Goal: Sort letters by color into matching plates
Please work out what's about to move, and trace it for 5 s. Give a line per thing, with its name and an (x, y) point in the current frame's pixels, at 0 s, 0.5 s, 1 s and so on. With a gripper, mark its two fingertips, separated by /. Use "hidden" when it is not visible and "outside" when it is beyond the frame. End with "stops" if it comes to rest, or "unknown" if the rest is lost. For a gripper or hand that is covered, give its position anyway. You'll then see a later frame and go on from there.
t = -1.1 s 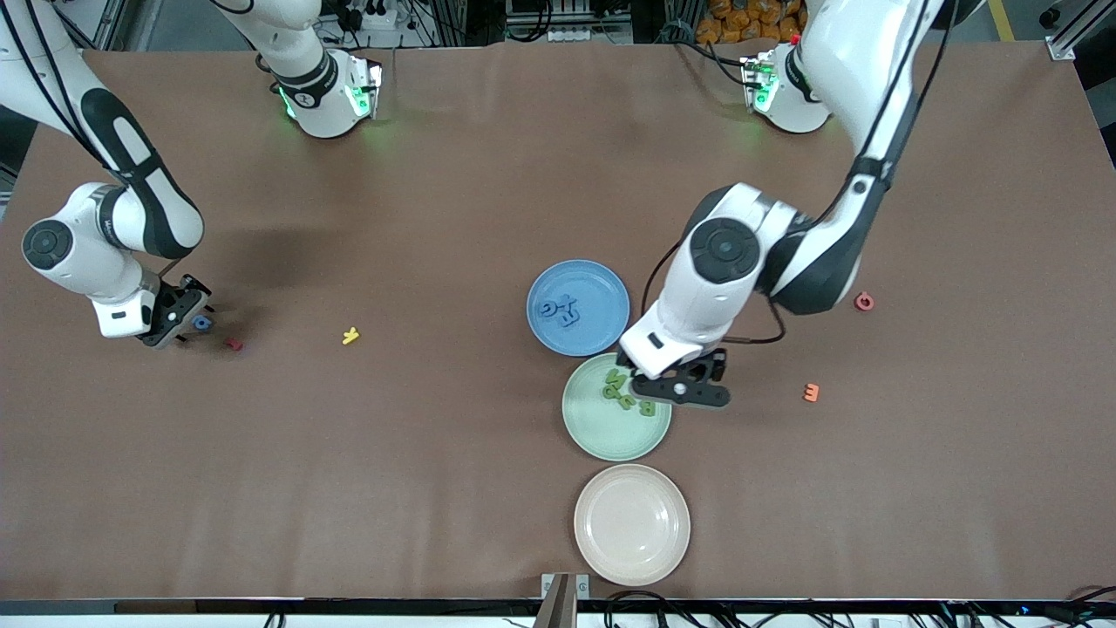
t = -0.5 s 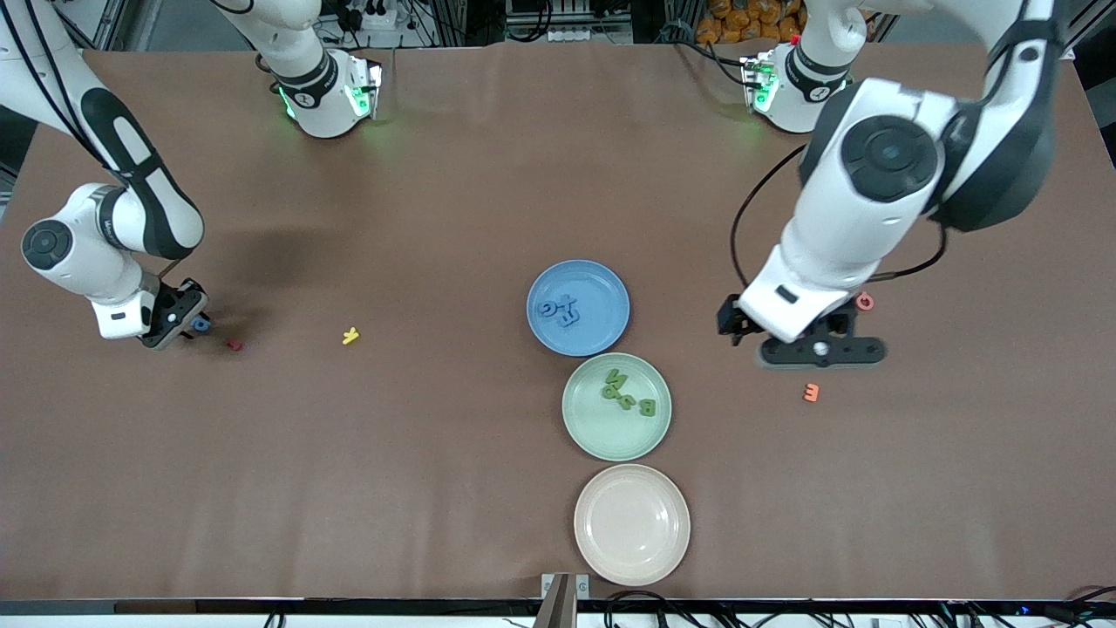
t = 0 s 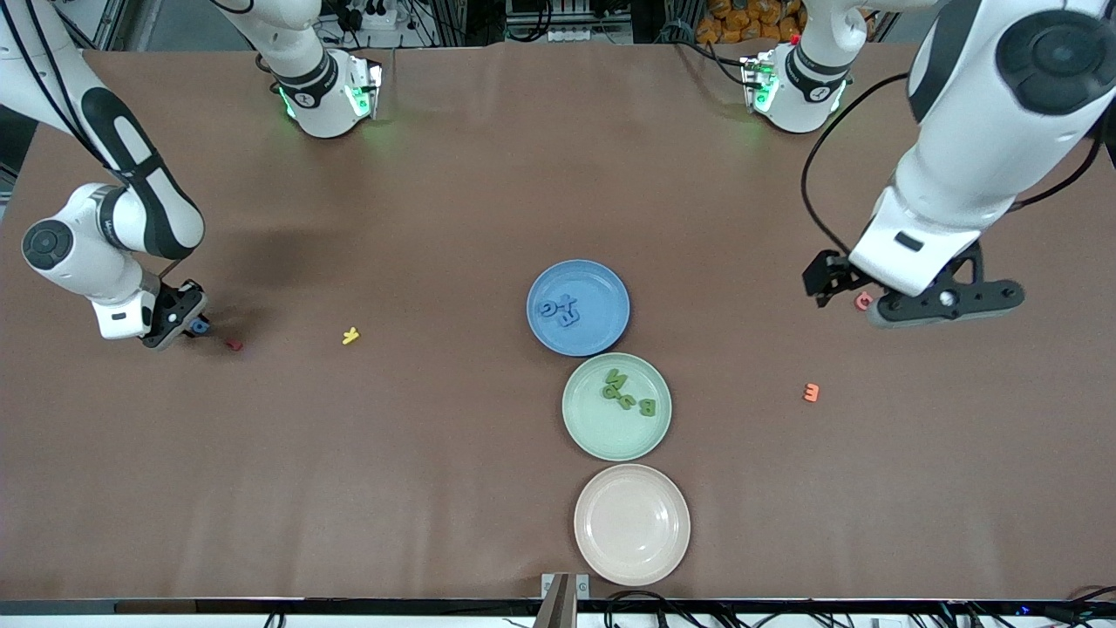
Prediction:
small blue letter: (199, 326) (199, 328) (205, 331) (228, 338) (304, 340) (400, 317) (495, 293) (565, 283) (590, 294) stops
robot's left gripper: (822, 300)/(895, 292) (899, 259)/(976, 256) (969, 231)/(1049, 232) (975, 225)/(1055, 226) (965, 224)/(1045, 229) (958, 225)/(1037, 231) (959, 220)/(1038, 226) stops
robot's right gripper: (190, 333)/(202, 320) (193, 333)/(202, 322) (195, 334)/(204, 324) (220, 341)/(231, 332) (295, 344)/(306, 337) (392, 327)/(404, 323) (483, 295)/(496, 293) (553, 287)/(566, 288) (556, 293)/(582, 297) (491, 316)/(538, 319) (369, 371)/(418, 374)

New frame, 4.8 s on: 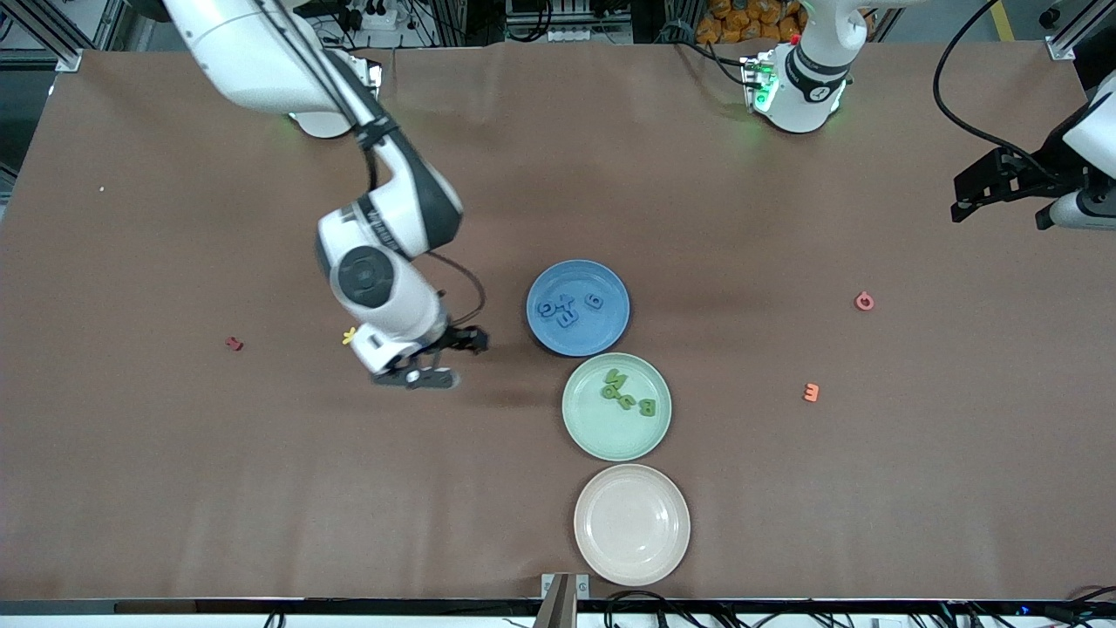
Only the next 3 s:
robot's right gripper: (423, 348)/(472, 350) (289, 393)/(338, 395) (156, 368)/(217, 368) (63, 285)/(137, 286) (10, 211)/(93, 213) (52, 231)/(128, 237) (62, 234)/(137, 240)

